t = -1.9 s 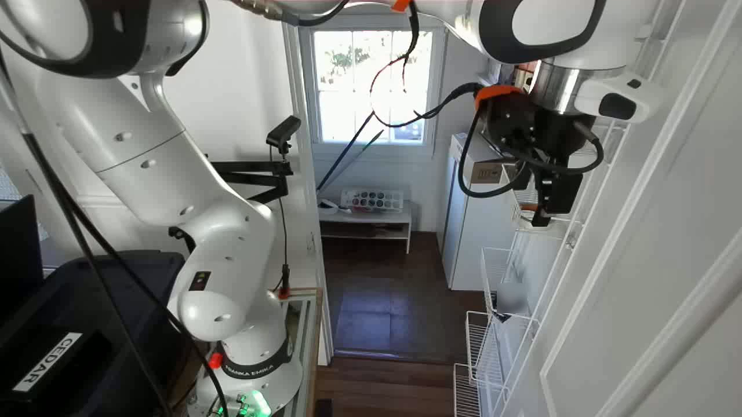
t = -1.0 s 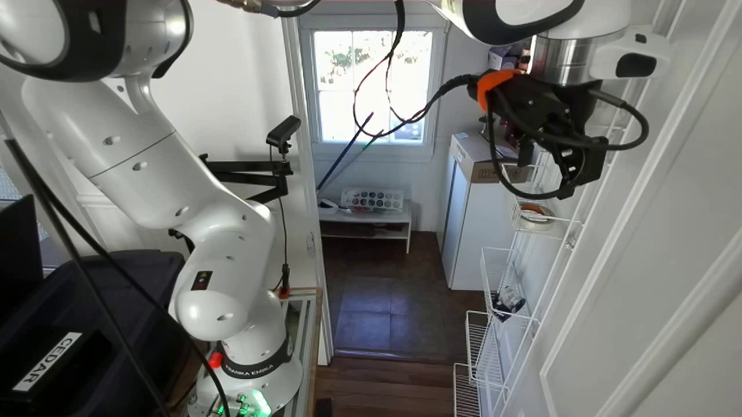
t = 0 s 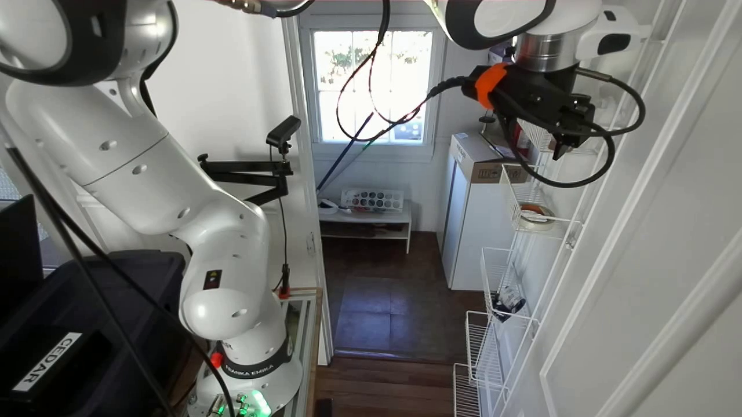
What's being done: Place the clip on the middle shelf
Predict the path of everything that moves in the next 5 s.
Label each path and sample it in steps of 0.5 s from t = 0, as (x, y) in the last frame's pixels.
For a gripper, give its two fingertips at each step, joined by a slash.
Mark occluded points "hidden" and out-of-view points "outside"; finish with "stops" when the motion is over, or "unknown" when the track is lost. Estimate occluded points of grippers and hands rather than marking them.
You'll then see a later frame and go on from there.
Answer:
gripper: (559, 156)/(514, 136) (566, 137)/(514, 125) (546, 111)/(496, 105) (535, 100)/(487, 102) (533, 106)/(487, 109) (547, 91)/(500, 100) (551, 83)/(505, 96) (553, 84)/(519, 95) (558, 79)/(511, 96) (551, 81)/(513, 97) (540, 88)/(525, 94)

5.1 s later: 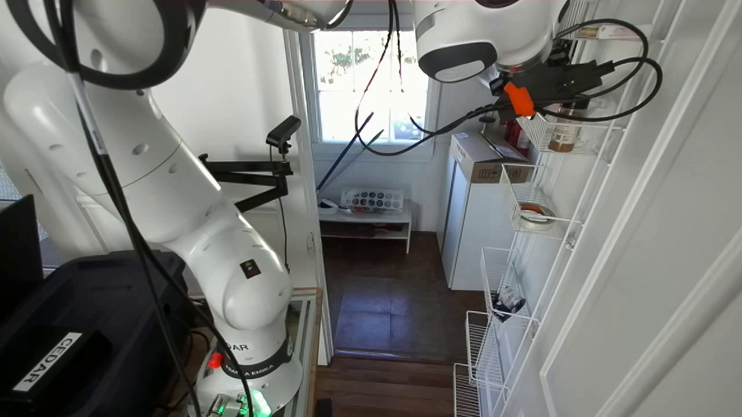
gripper: (538, 89)/(527, 93) (535, 91)/(530, 93) (535, 79)/(530, 82) (531, 72)/(525, 75) (509, 82)/(504, 83) (493, 118)/(487, 118) (494, 146)/(489, 146) (503, 154)/(498, 154) (509, 165)/(504, 165) (514, 171)/(510, 171) (520, 176)/(515, 176)

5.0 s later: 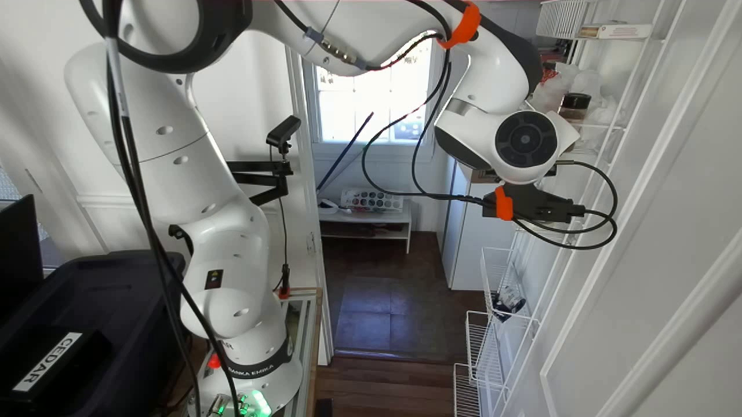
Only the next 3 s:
gripper: (520, 176)/(515, 176) (520, 180)/(515, 180) (525, 181)/(511, 180) (532, 181)/(497, 179) (533, 185)/(492, 179) (515, 189)/(473, 179) (504, 181)/(459, 168)

